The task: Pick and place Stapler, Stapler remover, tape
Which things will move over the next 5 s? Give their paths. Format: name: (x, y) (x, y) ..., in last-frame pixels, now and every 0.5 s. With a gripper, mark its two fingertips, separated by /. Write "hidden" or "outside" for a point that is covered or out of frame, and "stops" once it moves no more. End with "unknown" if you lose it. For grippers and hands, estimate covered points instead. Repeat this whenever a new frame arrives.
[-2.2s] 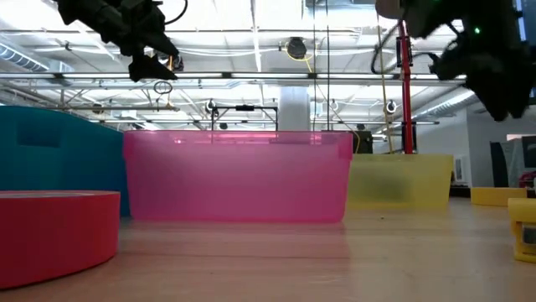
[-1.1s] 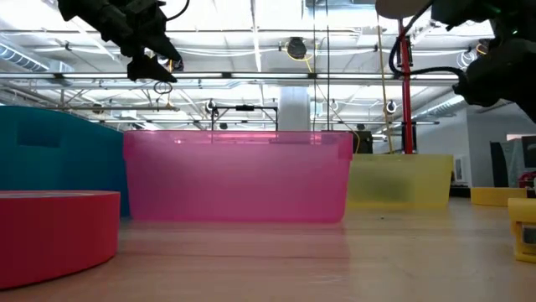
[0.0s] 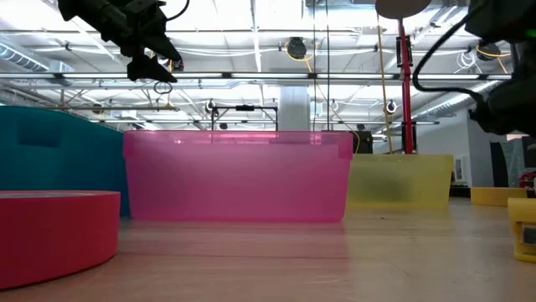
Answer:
green staple remover: hidden hidden hidden hidden hidden (518, 158) (401, 122) (375, 129) (369, 136) hidden hidden
robot's right gripper: outside outside outside outside outside (514, 158)/(525, 163) (391, 123)/(396, 128) (365, 128)/(369, 131) (363, 136)/(367, 137) (367, 164)/(371, 164) (367, 172)/(374, 171)

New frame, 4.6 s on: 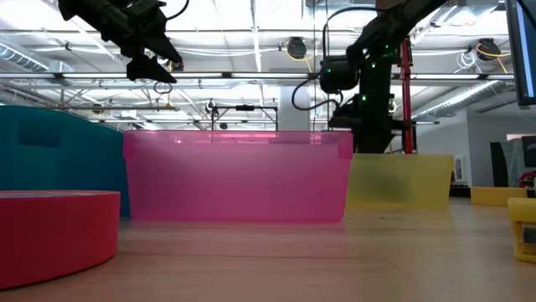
robot's left gripper: (176, 83)/(181, 63) (176, 83)/(181, 63) (176, 83)/(181, 63) (183, 76)/(189, 54) (214, 81)/(225, 63) (246, 107)/(259, 103) (254, 143)/(267, 144) (252, 159)/(267, 156) (254, 150)/(267, 145) (244, 134)/(253, 121) (230, 69)/(234, 51)
robot's right gripper: (368, 169)/(372, 168) (366, 172)/(374, 171) (364, 168)/(374, 167) (365, 121)/(365, 121) (375, 100)/(376, 100) (383, 95)/(383, 95) (383, 95)/(383, 95) (383, 95)/(383, 95) (379, 89)/(379, 89) (353, 73)/(353, 73) (311, 86)/(311, 86)

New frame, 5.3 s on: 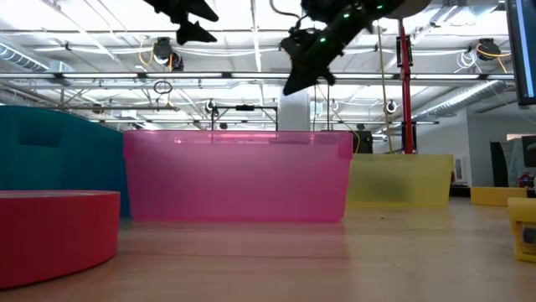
robot's left gripper: (216, 41)/(218, 22) (199, 47)/(201, 25) (197, 50)/(200, 27) (198, 49)/(199, 27) (196, 52)/(198, 29) (196, 52)/(198, 29) (196, 52)/(198, 29) (197, 51)/(198, 29) (200, 47)/(200, 24) stops
robot's right gripper: (283, 94)/(283, 94) (262, 129)/(262, 129) (259, 154)/(259, 154) (257, 154)/(257, 154) (236, 142)/(236, 142) (247, 150)/(252, 154) (261, 160)/(272, 166) (267, 175)/(277, 179) (267, 181)/(278, 183) (267, 181)/(278, 182) (272, 193)/(283, 194)

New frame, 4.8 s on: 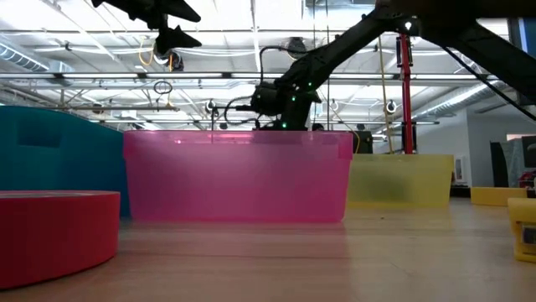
robot's left gripper: (201, 46)/(201, 22) (203, 43)/(201, 19) (204, 41)/(202, 17) (204, 41)/(202, 17) (204, 41)/(202, 17) (206, 38)/(203, 13) (206, 41)/(205, 18) (205, 43)/(205, 20) (206, 43)/(205, 23) (241, 85)/(244, 71) (268, 126)/(277, 121)
robot's right gripper: (269, 186)/(280, 186) (275, 194)/(285, 193) (281, 195)/(288, 194) (279, 193)/(281, 193) (285, 140)/(287, 140) (331, 161)/(333, 161) (329, 175)/(333, 175) (329, 176)/(334, 175) (328, 173)/(337, 172) (318, 120)/(325, 121) (326, 66)/(332, 70)

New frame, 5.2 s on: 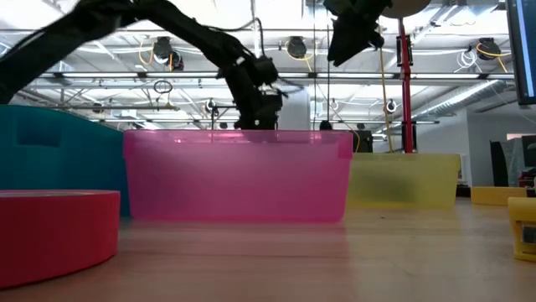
robot's left gripper: (264, 149)/(275, 148) (258, 168)/(270, 167) (258, 179)/(269, 180) (262, 183)/(271, 184) (265, 183)/(271, 183) (267, 183)/(272, 182) (260, 185)/(266, 184) (260, 185)/(265, 185) (264, 185)/(266, 185) (259, 172)/(262, 173) (272, 171)/(275, 172)

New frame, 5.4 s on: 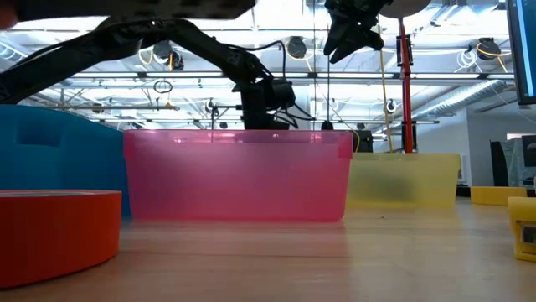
robot's left gripper: (259, 171)/(263, 172) (267, 173)/(270, 174) (266, 177)/(273, 179) (270, 185)/(279, 184) (255, 188)/(265, 188) (266, 178)/(276, 179) (262, 184)/(271, 183) (263, 184)/(270, 183) stops

